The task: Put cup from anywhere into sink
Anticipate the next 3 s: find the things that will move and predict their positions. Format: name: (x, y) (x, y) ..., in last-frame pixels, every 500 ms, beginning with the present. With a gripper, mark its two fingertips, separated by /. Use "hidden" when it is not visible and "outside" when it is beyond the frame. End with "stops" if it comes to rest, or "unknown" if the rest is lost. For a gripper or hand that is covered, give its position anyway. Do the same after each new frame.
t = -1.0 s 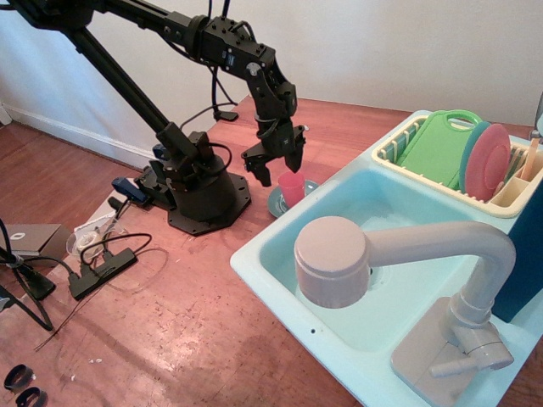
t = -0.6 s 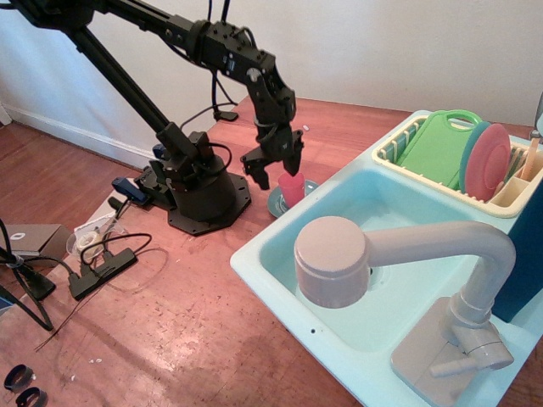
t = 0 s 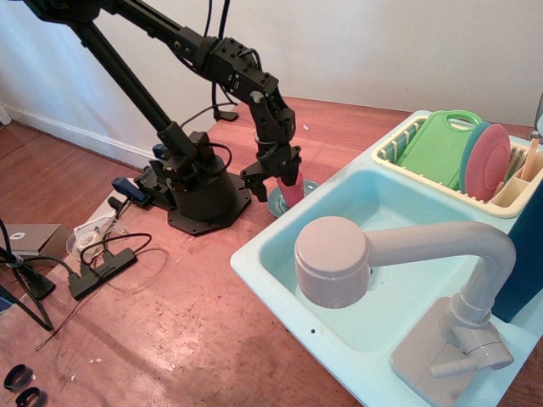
pink plastic cup: (292, 189) (296, 190) (299, 182) (313, 160) (361, 122) (411, 177) (357, 220)
black robot gripper: (263, 201)/(290, 186) (278, 197)/(293, 188) (288, 186)/(296, 181) (298, 163)/(307, 158) (339, 127)/(350, 120) (389, 177)/(406, 170) (356, 190)/(381, 182)

